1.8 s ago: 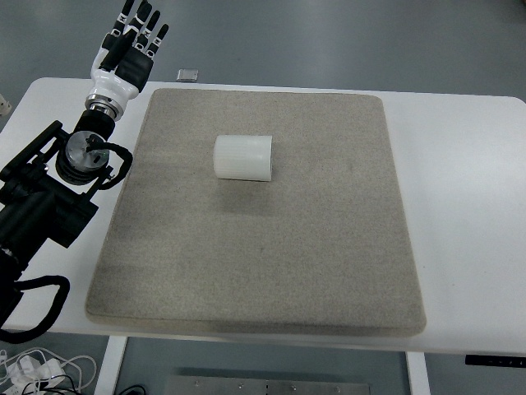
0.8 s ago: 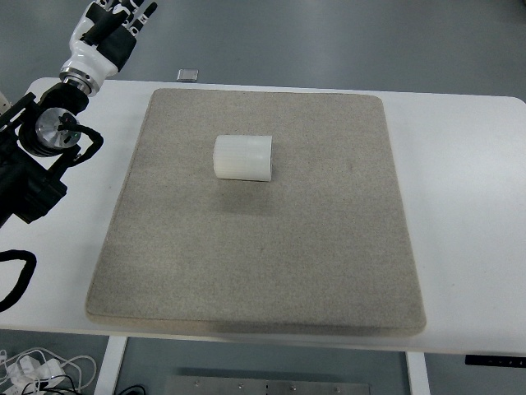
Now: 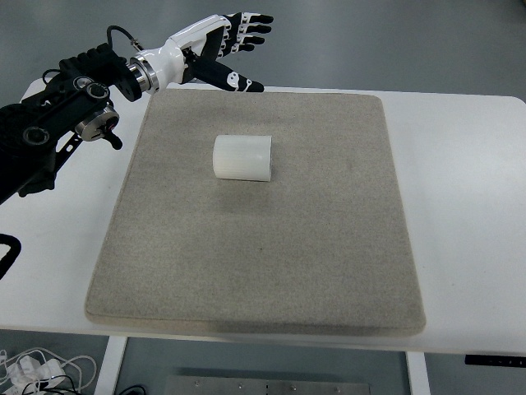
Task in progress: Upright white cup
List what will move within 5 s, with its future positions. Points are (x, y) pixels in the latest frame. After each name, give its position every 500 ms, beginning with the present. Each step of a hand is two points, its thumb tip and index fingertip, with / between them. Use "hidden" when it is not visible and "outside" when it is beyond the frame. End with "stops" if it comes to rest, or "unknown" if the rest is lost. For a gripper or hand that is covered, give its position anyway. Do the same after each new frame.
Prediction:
white cup: (242, 157) (242, 157) (242, 157) (242, 157) (242, 157) (242, 157) (242, 157) (243, 155) (248, 142) (262, 109) (239, 70)
black and white robot hand: (261, 88)/(271, 19) (244, 138)/(275, 80) (235, 151)/(270, 100) (229, 166)/(268, 121) (236, 170)/(274, 128) (242, 173)/(279, 130) (243, 175)/(279, 135) (244, 174)/(277, 137) (250, 160)/(282, 120) (265, 123)/(284, 77) (237, 84)/(245, 25)

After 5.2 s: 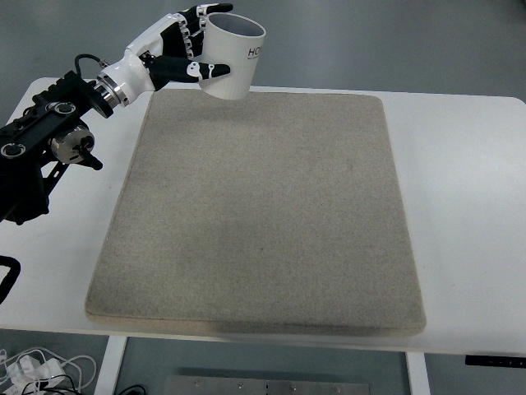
white cup: (232, 56) (211, 62) (225, 105) (235, 130) (240, 142) (244, 135) (232, 142) (227, 146) stops
black and white robot hand: (228, 70)/(231, 7) (212, 78)/(201, 14) (229, 121)/(218, 62) (239, 145)/(228, 90) (244, 157)/(234, 103) (248, 144)/(234, 84) (241, 109)/(221, 39) outside outside (143, 12)/(124, 5) (146, 20)/(128, 15)

